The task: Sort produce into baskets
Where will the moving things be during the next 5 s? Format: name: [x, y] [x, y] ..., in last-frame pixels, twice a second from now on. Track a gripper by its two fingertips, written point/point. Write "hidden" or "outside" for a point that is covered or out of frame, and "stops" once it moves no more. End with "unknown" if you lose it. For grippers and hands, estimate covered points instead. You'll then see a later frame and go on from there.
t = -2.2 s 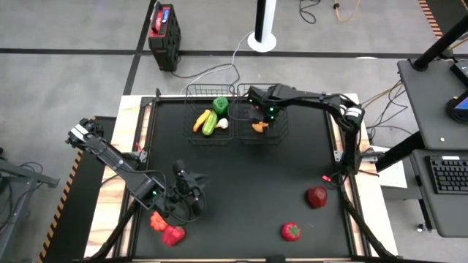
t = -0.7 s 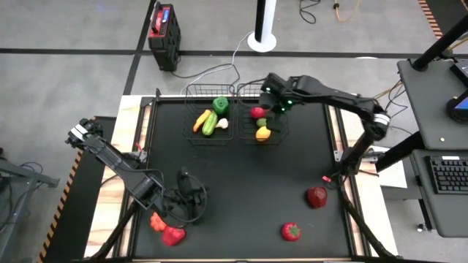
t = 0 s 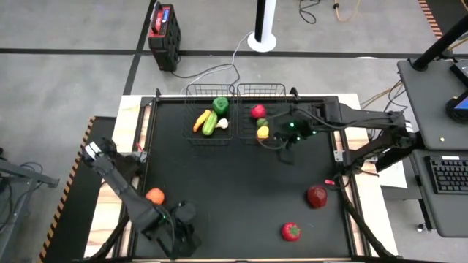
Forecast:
red bell pepper: hidden [173, 235] [173, 235] [173, 235] [178, 235] [193, 223] [207, 210] [222, 198] [214, 151] [213, 123] [215, 119]
left gripper: [168, 213]/[192, 215] [159, 227]/[184, 229] [159, 230]/[184, 234] [160, 230]/[184, 234] [167, 229]/[186, 238] [181, 218]/[199, 229] [195, 207]/[213, 219] [210, 197]/[226, 210] [206, 147]/[220, 159] [206, 119]/[219, 128] [209, 116]/[221, 122]
right gripper: [273, 131]/[278, 148] [268, 144]/[275, 160] [268, 146]/[275, 162] [268, 146]/[275, 162] [268, 146]/[275, 162] [268, 146]/[275, 162] [268, 146]/[275, 162] [268, 146]/[275, 162] [273, 145]/[279, 162] stops

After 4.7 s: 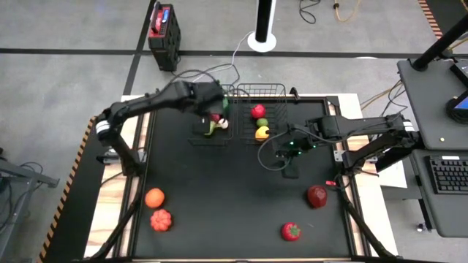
red bell pepper: [214, 117] [216, 121] [218, 123] [218, 126] [218, 127] [217, 128] stops
left gripper: [208, 113]/[219, 121] [210, 117]/[223, 122] [212, 121]/[224, 123] [212, 124]/[225, 124] [211, 125]/[226, 124] [210, 126]/[226, 125] [208, 125]/[227, 123] [208, 124]/[227, 122] [208, 121]/[227, 118] [208, 117]/[227, 113] [203, 122]/[220, 122]

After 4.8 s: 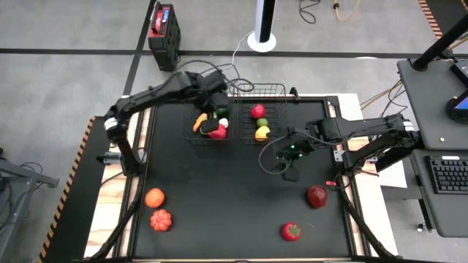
red tomato with green top: [291, 232] [291, 232] [291, 232] [291, 232] [291, 232] [291, 232] [291, 231] [290, 230] hidden [260, 150] [261, 120]
left gripper: [208, 114]/[227, 110] [195, 133]/[211, 140] [184, 158]/[198, 166] [185, 169]/[203, 175] [185, 169]/[204, 175] [185, 169]/[204, 175] [185, 169]/[204, 175] [186, 168]/[205, 175] [186, 167]/[205, 174] [184, 166]/[203, 173] [179, 164]/[197, 170]
right gripper: [277, 145]/[279, 164] [284, 149]/[279, 172] [297, 171]/[287, 193] [303, 213]/[300, 235] [291, 221]/[292, 242] [286, 221]/[288, 242] [285, 222]/[289, 241] [286, 222]/[289, 239] [278, 211]/[281, 227] [263, 164]/[267, 180] [257, 113]/[264, 126]

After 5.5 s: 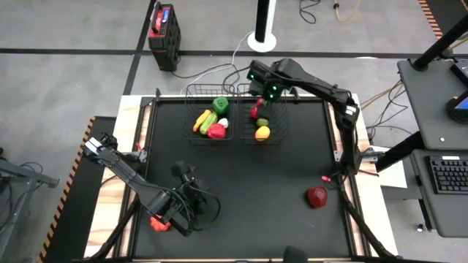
left gripper: [176, 162]/[195, 169] [176, 162]/[195, 169] [176, 162]/[195, 169] [176, 162]/[195, 169] [176, 162]/[195, 169] [176, 162]/[195, 169] [178, 163]/[195, 170] [178, 171]/[196, 178] [174, 188]/[195, 192] [152, 183]/[175, 188] [148, 188]/[170, 192]
right gripper: [257, 99]/[271, 104] [260, 96]/[274, 101] [263, 99]/[277, 104] [262, 102]/[277, 107] [261, 102]/[277, 108] [260, 102]/[278, 108] [264, 102]/[280, 112] [274, 118]/[282, 134] [283, 156]/[284, 175] [288, 157]/[279, 183] [286, 156]/[279, 182]

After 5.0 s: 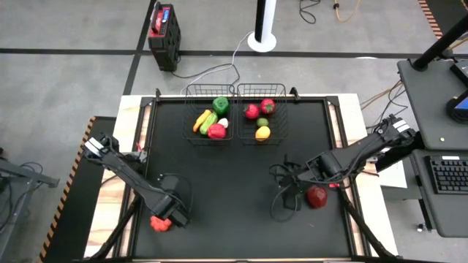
round orange: hidden hidden hidden hidden hidden hidden hidden [184, 188] hidden [184, 178] [185, 177]
left gripper: [148, 188]/[170, 192] [147, 190]/[169, 194] [147, 191]/[168, 194] [147, 191]/[168, 194] [147, 190]/[169, 194] [148, 189]/[171, 193] [152, 182]/[176, 190] [155, 178]/[178, 188] [161, 176]/[186, 186] [165, 173]/[191, 185] [168, 171]/[193, 184]

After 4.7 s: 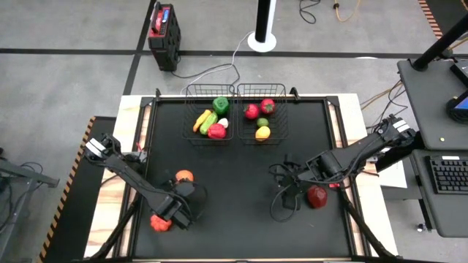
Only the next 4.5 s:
round orange: [184, 178] [185, 177] [183, 178] [182, 175] [182, 175] [184, 175] [184, 173] [185, 169] [187, 169] [189, 169]
left gripper: [167, 172]/[192, 185] [169, 170]/[194, 184] [170, 169]/[193, 182] [170, 163]/[193, 176] [167, 163]/[191, 177] [162, 167]/[187, 179] [159, 168]/[184, 179] [160, 166]/[184, 178] stops

